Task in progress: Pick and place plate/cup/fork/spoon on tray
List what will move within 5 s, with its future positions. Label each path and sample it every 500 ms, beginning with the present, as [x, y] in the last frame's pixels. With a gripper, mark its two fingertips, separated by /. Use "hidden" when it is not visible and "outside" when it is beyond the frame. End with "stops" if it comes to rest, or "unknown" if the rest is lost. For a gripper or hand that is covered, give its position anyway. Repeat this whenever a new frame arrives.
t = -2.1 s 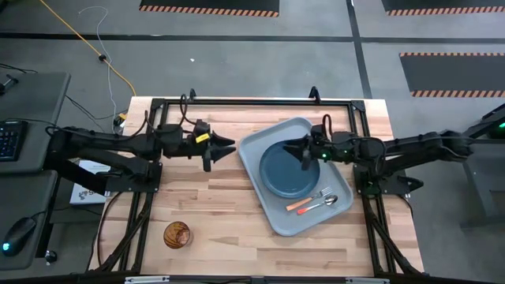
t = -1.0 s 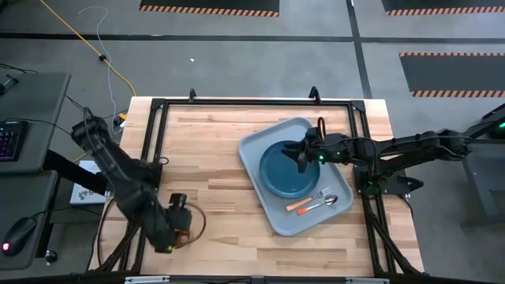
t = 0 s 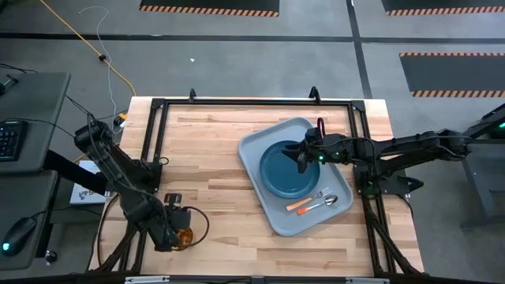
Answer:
amber plastic cup: [181, 237] [198, 210] [231, 155] [269, 122] [286, 123] [288, 126] stops
robot's left gripper: [180, 221]/[179, 231] [189, 216]/[189, 217] [234, 126]/[234, 126] [268, 113]/[268, 113] [285, 119]/[285, 119] [285, 120]/[285, 121] [286, 120]/[288, 122] [289, 116]/[293, 122] [288, 113]/[293, 119] [284, 98]/[289, 104] [257, 80]/[258, 81]
robot's right gripper: [283, 151]/[285, 147] [283, 151]/[286, 147] [292, 139]/[294, 134] [292, 137]/[295, 132] [292, 134]/[294, 130] [292, 134]/[294, 129] [292, 134]/[294, 129] [292, 134]/[294, 129] [293, 131]/[295, 127] [294, 129]/[296, 125] [295, 118]/[298, 115]

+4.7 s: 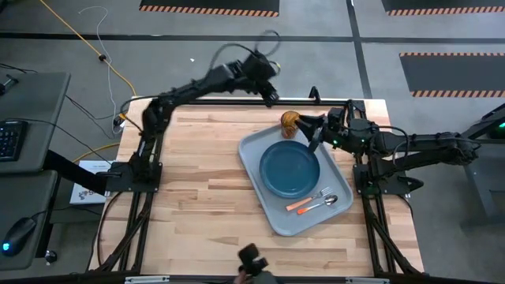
robot's left gripper: [271, 87]/[276, 92] [246, 91]/[246, 91] [222, 122]/[222, 122] [223, 131]/[223, 132] [208, 136]/[208, 136] [191, 143]/[191, 143] [187, 143]/[187, 143] [187, 143]/[187, 143] [192, 150]/[192, 150] stops
robot's right gripper: [296, 121]/[299, 117] [291, 121]/[292, 120] [287, 129]/[287, 129] [288, 133]/[288, 133] [293, 133]/[293, 133] stops

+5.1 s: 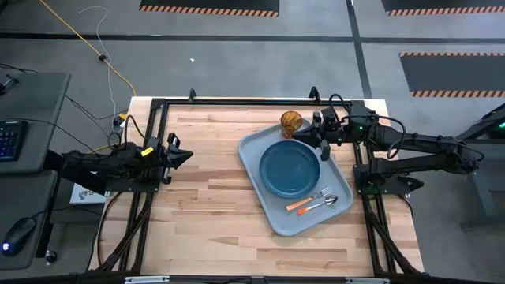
robot's left gripper: [192, 154]/[192, 154] [193, 155]/[193, 155] [198, 169]/[198, 169] stops
robot's right gripper: [293, 135]/[293, 135] [293, 136]/[293, 136] [293, 140]/[293, 140] [308, 146]/[308, 146] [332, 139]/[332, 139] [319, 152]/[319, 152] stops

